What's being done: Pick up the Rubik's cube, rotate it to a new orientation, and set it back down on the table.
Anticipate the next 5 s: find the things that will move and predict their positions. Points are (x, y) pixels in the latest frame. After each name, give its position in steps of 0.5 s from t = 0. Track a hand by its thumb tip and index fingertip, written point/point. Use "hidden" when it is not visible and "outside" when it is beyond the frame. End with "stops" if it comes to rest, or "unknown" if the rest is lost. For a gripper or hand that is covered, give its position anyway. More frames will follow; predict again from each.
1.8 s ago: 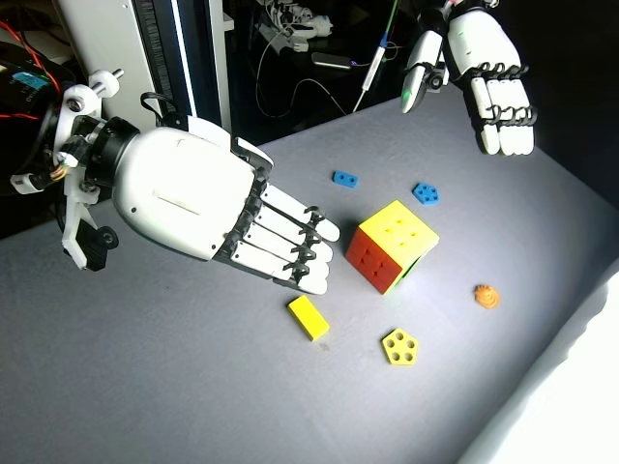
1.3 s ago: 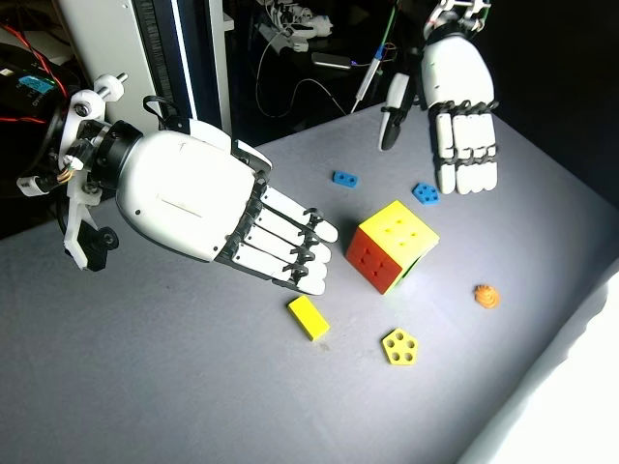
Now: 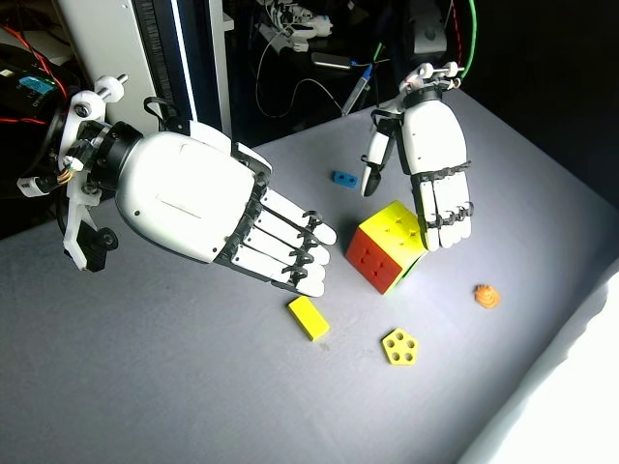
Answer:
Rubik's cube: (391, 246) (391, 246) (391, 246) (392, 249) (393, 250) (393, 250) (392, 249) (385, 239) (383, 225) (384, 217) (383, 216)
left robot hand: (271, 179)/(336, 239) (271, 178)/(337, 238) (274, 175)/(339, 234) (277, 177)/(343, 236) (280, 175)/(350, 235) (283, 171)/(356, 230) (283, 164)/(357, 216) (283, 156)/(355, 194) (294, 144)/(360, 173) (307, 140)/(372, 164) (317, 151)/(383, 179)
right robot hand: (365, 195)/(432, 250) (372, 208)/(442, 264) (371, 218)/(440, 276) (369, 225)/(441, 280) (368, 228)/(442, 282) (372, 225)/(440, 281) (373, 222)/(434, 275) (365, 210)/(419, 262) (364, 191)/(417, 250) (368, 179)/(421, 243) (369, 177)/(419, 242)

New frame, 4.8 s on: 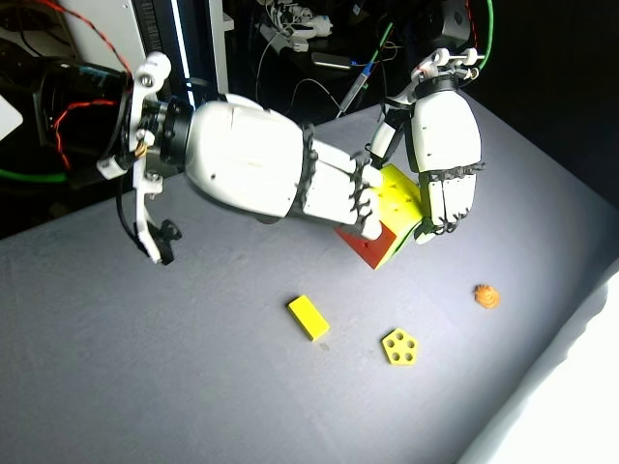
Rubik's cube: (383, 216) (383, 216) (383, 216) (384, 215) (385, 215) (387, 214) (389, 214) (391, 214) (393, 214) (396, 214) (401, 214)
left robot hand: (314, 150)/(382, 179) (321, 152)/(384, 179) (321, 160)/(377, 188) (317, 160)/(373, 188) (314, 160)/(368, 188) (311, 161)/(365, 189) (309, 161)/(363, 192) (308, 161)/(361, 194) (301, 163)/(350, 194) (305, 163)/(352, 197) (311, 163)/(358, 201)
right robot hand: (369, 177)/(419, 242) (369, 177)/(419, 243) (367, 178)/(419, 243) (365, 178)/(420, 243) (364, 178)/(421, 243) (364, 179)/(422, 242) (365, 181)/(424, 242) (366, 183)/(426, 242) (368, 183)/(428, 242) (369, 185)/(431, 242) (374, 187)/(438, 242)

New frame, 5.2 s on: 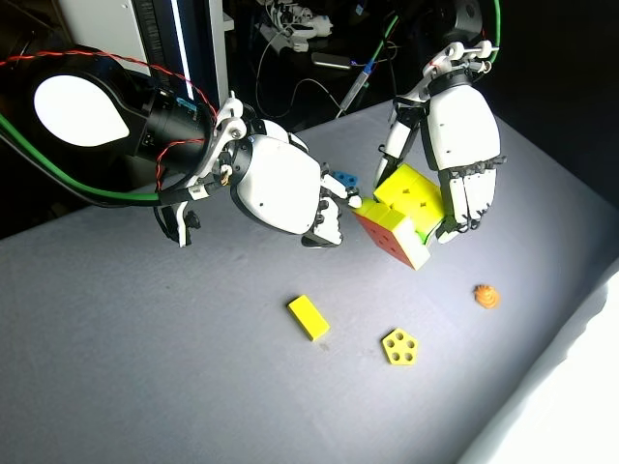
Rubik's cube: (403, 214) (398, 213) (397, 213) (397, 213) (400, 213) (404, 213) (409, 213) (413, 213) stops
left robot hand: (313, 162)/(361, 203) (309, 172)/(353, 221) (302, 166)/(349, 220) (297, 154)/(344, 204) (306, 157)/(348, 203) (317, 161)/(356, 205) (326, 162)/(366, 207) (332, 167)/(372, 211) (338, 172)/(376, 214) (330, 188)/(368, 239) (313, 209)/(352, 276)
right robot hand: (376, 188)/(440, 242) (371, 185)/(434, 242) (370, 185)/(432, 242) (369, 185)/(431, 242) (372, 186)/(435, 242) (375, 187)/(439, 241) (380, 188)/(446, 241) (383, 188)/(451, 241) (386, 188)/(455, 241) stops

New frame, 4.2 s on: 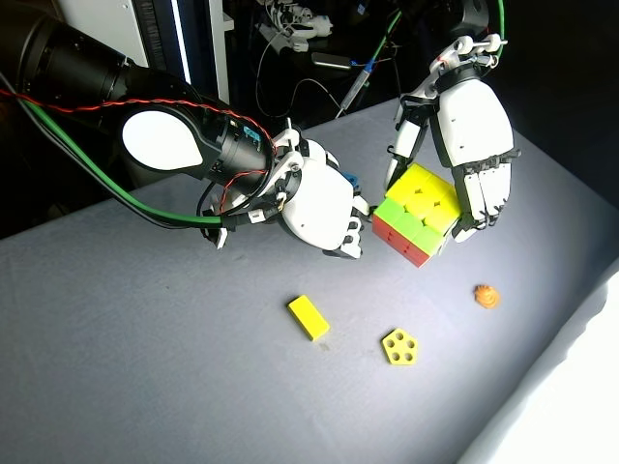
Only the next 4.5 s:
Rubik's cube: (418, 214) (416, 214) (415, 215) (405, 220) (391, 227) (379, 234) (380, 236) (378, 239) (370, 240) (368, 240)
left robot hand: (340, 175)/(377, 217) (324, 196)/(361, 254) (307, 218)/(346, 291) (304, 219)/(351, 295) (311, 206)/(370, 277) (317, 196)/(385, 263) (318, 196)/(386, 263) (316, 197)/(383, 264) (312, 198)/(376, 264) (312, 196)/(374, 262)
right robot hand: (387, 188)/(457, 241) (385, 189)/(456, 241) (384, 190)/(456, 241) (376, 194)/(444, 245) (363, 201)/(424, 253) (353, 207)/(410, 260) (354, 210)/(416, 266) (349, 213)/(427, 269) (343, 203)/(431, 267) (351, 191)/(440, 260)

